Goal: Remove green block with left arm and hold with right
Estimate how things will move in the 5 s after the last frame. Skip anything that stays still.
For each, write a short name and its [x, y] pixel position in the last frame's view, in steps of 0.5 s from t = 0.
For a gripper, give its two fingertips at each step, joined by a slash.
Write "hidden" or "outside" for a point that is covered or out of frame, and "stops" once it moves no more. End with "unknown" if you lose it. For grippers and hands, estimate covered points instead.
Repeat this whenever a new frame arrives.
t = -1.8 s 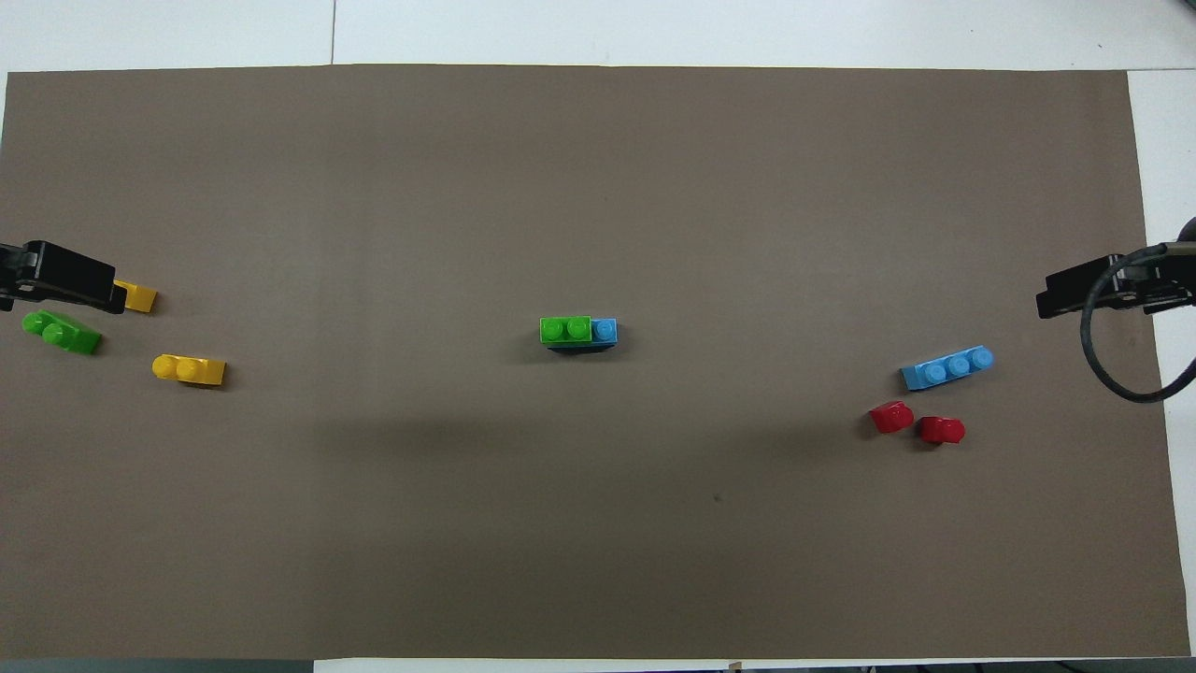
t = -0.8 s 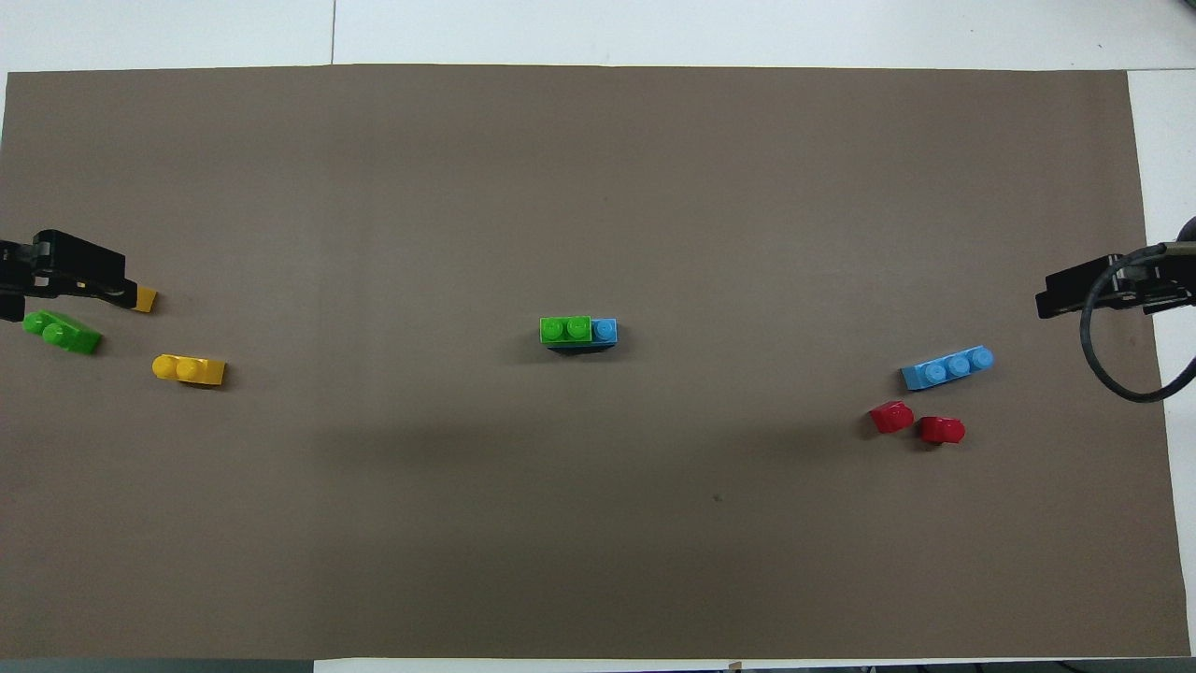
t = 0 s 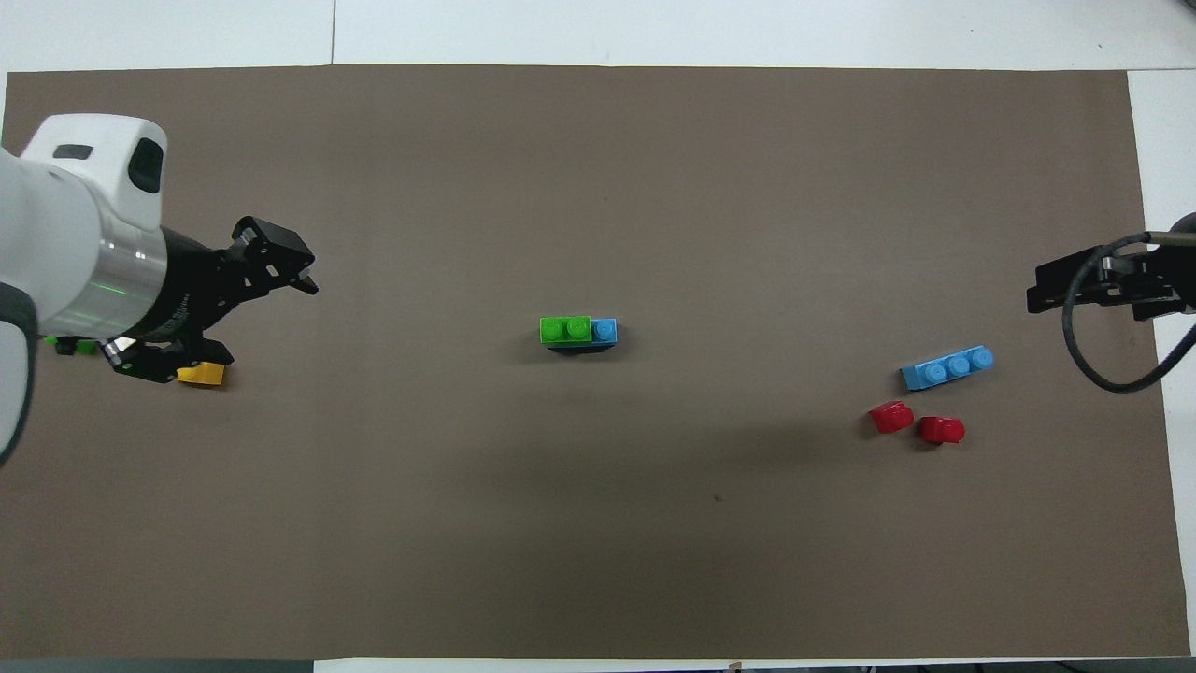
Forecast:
robot's left gripper: [303, 283]/[225, 348] [406, 301]/[362, 384] [447, 313]/[419, 398] [521, 326]/[508, 407] [540, 316]/[543, 391] [541, 299]/[550, 370] [546, 296]/[556, 364] stops
robot's right gripper: [1134, 308]/[1035, 301] [1015, 320]/[925, 285] [893, 322]/[822, 271] [801, 329]/[748, 268] [743, 353]/[705, 285] [716, 351]/[696, 277] [674, 340]/[665, 267] [651, 342]/[646, 272] [632, 353]/[627, 286] [615, 360]/[608, 295] [614, 357]/[609, 302]

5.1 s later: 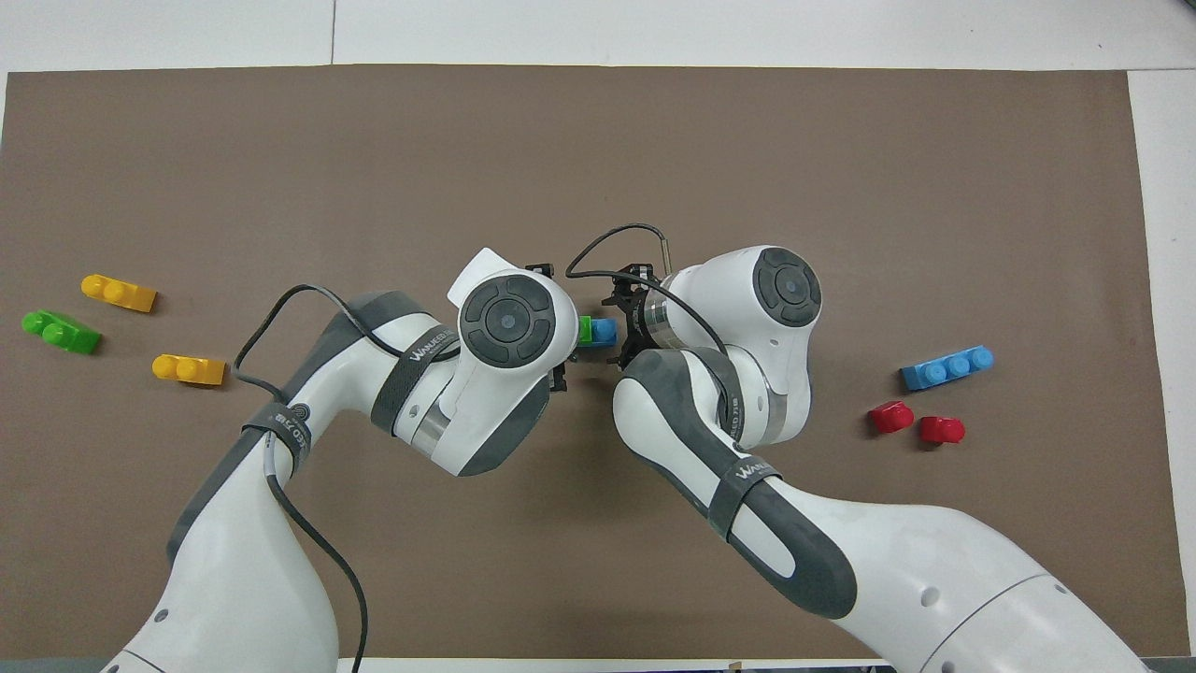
green block: [566, 331] [564, 331] [564, 331] [555, 323] [509, 303] [397, 277] [300, 277] [248, 283] stops
blue block: [579, 335] [577, 333] [577, 333] [577, 331] [577, 329] [622, 288] [788, 263] [861, 273] [874, 287] [857, 293] [847, 294]
robot's left gripper: [547, 292]/[555, 359] [547, 292]/[555, 359] [550, 310]/[553, 341] [549, 311]/[552, 336] [498, 287]/[502, 315] [384, 260]/[384, 287] [284, 258]/[278, 284] [227, 265]/[218, 290] [228, 264]/[218, 286] [230, 265]/[219, 287] [236, 254]/[220, 285]
robot's right gripper: [614, 357]/[609, 304] [608, 343]/[606, 319] [608, 342]/[606, 319] [607, 339]/[606, 315] [607, 339]/[606, 315] [638, 305]/[637, 280] [811, 264]/[806, 238] [920, 293]/[914, 268] [900, 293]/[895, 269] [885, 301]/[880, 278] [880, 310]/[870, 265]

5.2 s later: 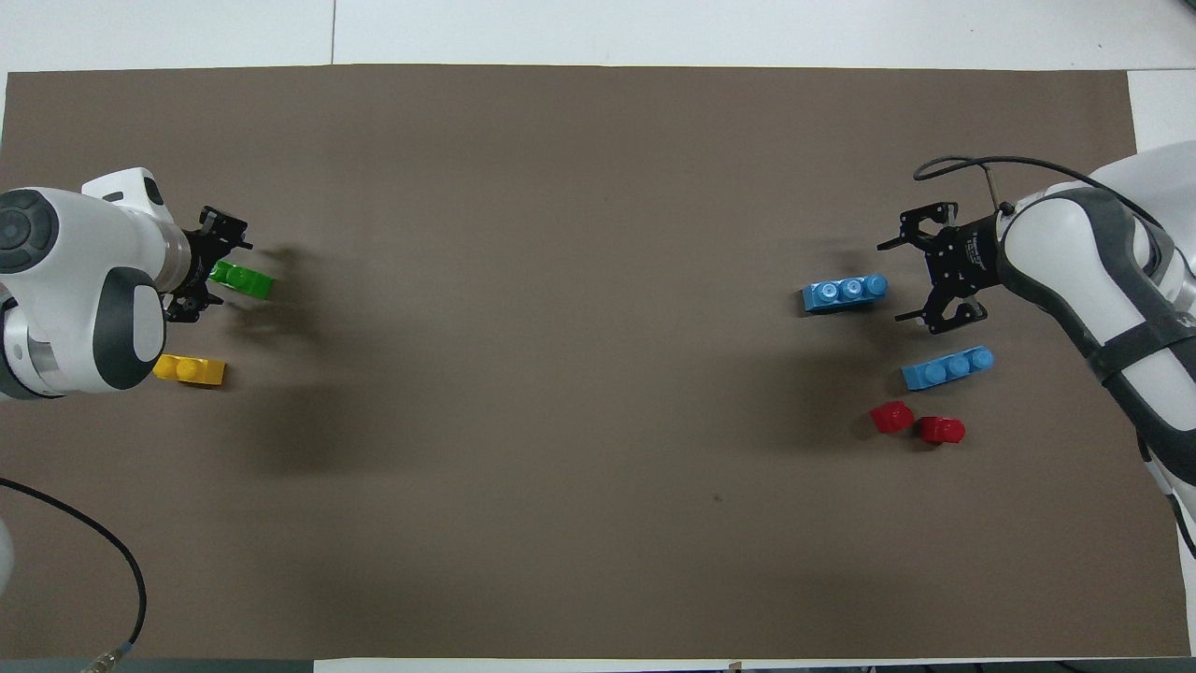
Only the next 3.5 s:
robot's left gripper: [239, 244]/[214, 292] [234, 230]/[200, 287] [207, 238]/[148, 285] [196, 263]/[119, 298] [153, 299]/[56, 323] [117, 325]/[11, 326] [121, 302]/[17, 321] [112, 304]/[5, 320]
robot's right gripper: [897, 314]/[881, 251] [974, 300]/[934, 235] [1057, 306]/[979, 260] [1098, 325]/[1002, 298] [1122, 309]/[1021, 296] [1127, 312]/[1026, 301] [1128, 306]/[1026, 295] [1129, 291]/[1028, 279]

